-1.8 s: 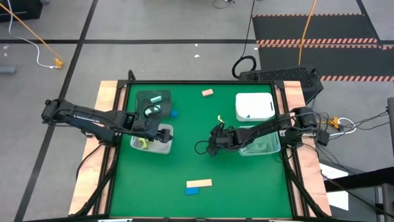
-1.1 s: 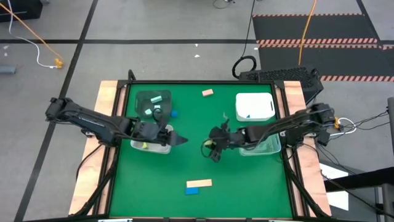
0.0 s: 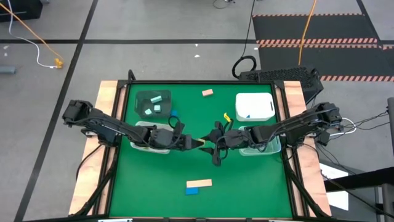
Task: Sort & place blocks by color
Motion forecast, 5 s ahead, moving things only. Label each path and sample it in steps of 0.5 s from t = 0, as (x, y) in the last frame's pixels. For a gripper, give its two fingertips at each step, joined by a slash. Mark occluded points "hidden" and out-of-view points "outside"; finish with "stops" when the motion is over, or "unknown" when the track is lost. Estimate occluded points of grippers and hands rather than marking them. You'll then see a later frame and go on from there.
yellow-green cylinder block: (199, 141) (199, 139) (178, 147) (163, 139) (159, 136) (159, 136) (157, 136) hidden hidden hidden hidden
long peach block: (199, 183) (199, 183) (199, 183) (199, 183) (199, 183) (199, 183) (199, 183) (200, 175) (204, 162) (223, 126) (251, 128)
robot's left gripper: (203, 143)/(204, 143) (203, 139)/(204, 140) (182, 148)/(182, 151) (151, 139)/(153, 140) (150, 140)/(153, 141) (147, 142)/(156, 146) (152, 145)/(161, 148) (156, 146)/(164, 150) (180, 141)/(184, 146) (181, 121)/(182, 130) (187, 120)/(189, 126)
robot's right gripper: (198, 148)/(199, 140) (209, 156)/(210, 145) (210, 171)/(211, 161) (202, 185)/(201, 175) (200, 189)/(199, 179) (203, 190)/(202, 180) (201, 188)/(201, 178) (202, 184)/(202, 180) (206, 166)/(207, 160) (227, 129)/(230, 123) (255, 133)/(257, 129)

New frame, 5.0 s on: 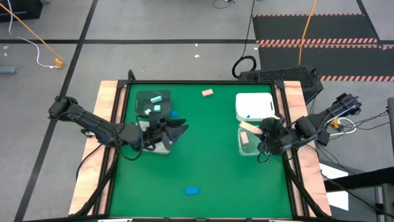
yellow-green cylinder block: hidden hidden (158, 136) (158, 136) (158, 136) (159, 135) (163, 134) (167, 133) (169, 133) (162, 135) (157, 136)
long peach block: (251, 128) (254, 135) (257, 142) stops
dark translucent tub: (153, 104) (153, 104) (153, 104) (153, 104) (153, 104) (152, 104) (150, 103) (149, 103) (147, 103) stops
yellow-green arch block: hidden hidden (143, 142) (143, 142) (143, 142) (143, 142) (145, 138) (147, 134) (149, 131) stops
small yellow-green block: hidden hidden (151, 145) (151, 145) (151, 145) (152, 144) (154, 138) (155, 132) (157, 127) stops
small mint block: (148, 112) (148, 112) (148, 112) (148, 112) (147, 112) (147, 112) (145, 111) (143, 111) (141, 110) stops
mint cube block: (157, 109) (157, 109) (157, 109) hidden hidden hidden hidden hidden (151, 107) stops
robot's left gripper: (187, 120)/(189, 126) (193, 121)/(197, 124) (194, 117)/(199, 122) (191, 119)/(196, 126) (179, 104)/(181, 114) (178, 107)/(178, 116) (174, 108)/(174, 117) (175, 106)/(175, 115) (173, 106)/(176, 115) (172, 111)/(177, 117) (179, 113)/(179, 113)
robot's right gripper: (255, 133)/(257, 129) (260, 142)/(263, 138) (254, 145)/(261, 135) (233, 129)/(239, 119) (232, 114)/(238, 104) stops

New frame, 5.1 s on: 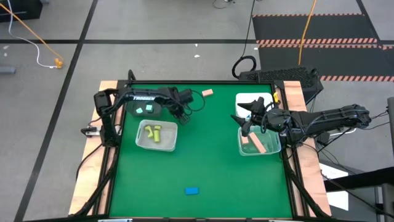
small blue block: hidden hidden hidden hidden hidden (217, 99) (218, 102) (219, 104) (221, 110) (222, 115) (222, 114)
robot's left gripper: (179, 114)/(179, 114) (177, 109)/(183, 115) (176, 108)/(183, 113) (178, 111)/(182, 114) (183, 109)/(187, 112) (212, 99)/(214, 102) (219, 101)/(221, 104) (219, 105)/(221, 105) (220, 109)/(222, 109) (223, 115)/(225, 114) (223, 115)/(225, 114)
robot's right gripper: (232, 114)/(238, 104) (232, 114)/(238, 104) (232, 114)/(238, 104) (232, 114)/(238, 104) (232, 114)/(238, 104) (231, 114)/(238, 104) (232, 126)/(234, 113) (227, 112)/(230, 103) (221, 119)/(223, 105) (215, 118)/(219, 104) (217, 114)/(218, 108)

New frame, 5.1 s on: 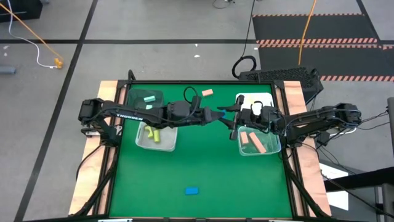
small blue block: (222, 114) (230, 110) (239, 112) (249, 113) (253, 113) stops
robot's left gripper: (223, 115)/(225, 114) (220, 105)/(223, 104) (213, 97)/(218, 97) (207, 90)/(212, 96) (206, 94)/(211, 101) (201, 90)/(205, 97) (202, 87)/(206, 93) (206, 86)/(211, 94) (204, 89)/(210, 96) (203, 93)/(205, 100) (203, 94)/(204, 101)
robot's right gripper: (217, 114)/(218, 108) (222, 112)/(224, 105) (242, 103)/(246, 99) (244, 101)/(252, 97) stops

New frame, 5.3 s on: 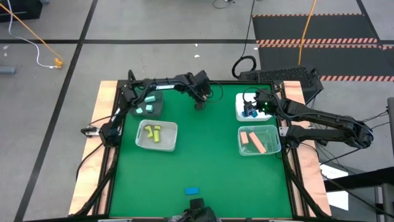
blue rectangular block: (192, 191) (192, 191) (192, 191) (192, 191) (192, 191) (192, 191) (192, 191) (194, 188) (198, 173) (203, 151) (210, 112)
robot's left gripper: (203, 97)/(204, 101) (207, 90)/(211, 94) (206, 89)/(213, 92) (187, 105)/(192, 111) (187, 128)/(187, 138) (194, 164)/(194, 175) (194, 186)/(193, 198) (194, 185)/(195, 196) (194, 185)/(195, 191) (205, 150)/(206, 156) (212, 107)/(214, 112)
robot's right gripper: (244, 100)/(253, 96) (244, 100)/(253, 96) (244, 100)/(253, 96) (244, 100)/(253, 96) (243, 100)/(253, 96) (243, 99)/(252, 95) (242, 98)/(252, 94) (242, 98)/(251, 94) (242, 98)/(251, 94) (239, 88)/(247, 87) (236, 83)/(238, 85)

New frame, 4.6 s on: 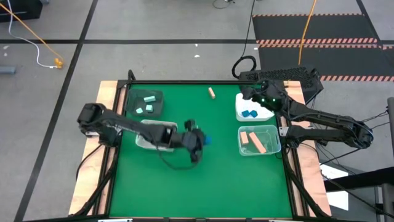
blue rectangular block: (204, 141) (212, 105) (214, 100) (213, 103) (212, 105) (212, 108) (214, 110) (212, 109) (214, 106) (222, 101) (247, 103)
robot's left gripper: (207, 139)/(208, 144) (213, 103)/(215, 108) (215, 96)/(218, 100) (223, 100)/(225, 104) (212, 110)/(215, 114) (213, 104)/(216, 109) (216, 104)/(219, 109) (215, 105)/(217, 110) (213, 104)/(216, 110) (210, 101)/(216, 110) (207, 98)/(213, 105)
robot's right gripper: (240, 84)/(246, 85) (236, 83)/(238, 86) (237, 82)/(237, 86) (224, 100)/(222, 102) (223, 102)/(221, 104) (225, 100)/(223, 100) (221, 103)/(220, 104) (214, 105)/(213, 107) (212, 105)/(212, 106) (222, 98)/(222, 98) (246, 100)/(247, 100)

